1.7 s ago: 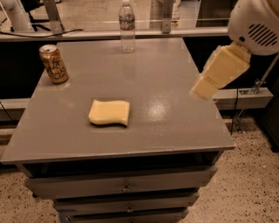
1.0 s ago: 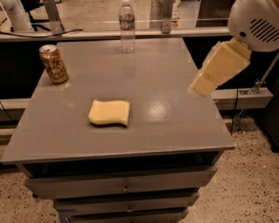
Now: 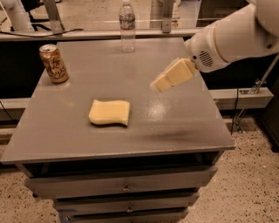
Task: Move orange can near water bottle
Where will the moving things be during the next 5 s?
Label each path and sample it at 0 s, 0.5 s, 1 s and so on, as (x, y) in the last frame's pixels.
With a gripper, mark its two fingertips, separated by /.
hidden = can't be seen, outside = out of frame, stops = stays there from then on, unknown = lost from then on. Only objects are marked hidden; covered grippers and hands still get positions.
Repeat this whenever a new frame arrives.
robot gripper: (152, 88)/(159, 78) (138, 89)/(153, 72) (124, 90)/(148, 66) (113, 88)/(143, 59) (102, 81)/(129, 51) (88, 80)/(110, 47) (77, 81)/(97, 46) (66, 80)/(86, 45) (52, 78)/(73, 44) (43, 77)/(59, 48) (44, 75)/(56, 53)

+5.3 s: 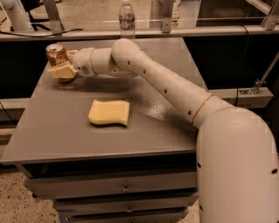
orange can: (61, 63) (77, 57) (95, 51) (111, 50) (127, 49) (142, 43) (156, 37) (153, 36) (148, 38) (146, 39) (145, 39)
robot gripper: (49, 73)/(59, 56) (65, 66)/(77, 50) (82, 60)/(95, 43) (99, 58)/(111, 42) (115, 57)/(127, 41) (130, 51)/(141, 36) (145, 44)/(156, 31) (142, 42)/(153, 31) (137, 44)/(148, 33) (135, 44)/(146, 34) (134, 47)/(145, 34)

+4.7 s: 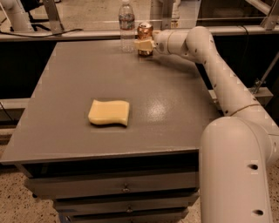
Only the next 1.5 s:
robot gripper: (135, 44)/(145, 34) (133, 48)/(145, 33) (131, 52)/(146, 32) (130, 54)/(146, 32)

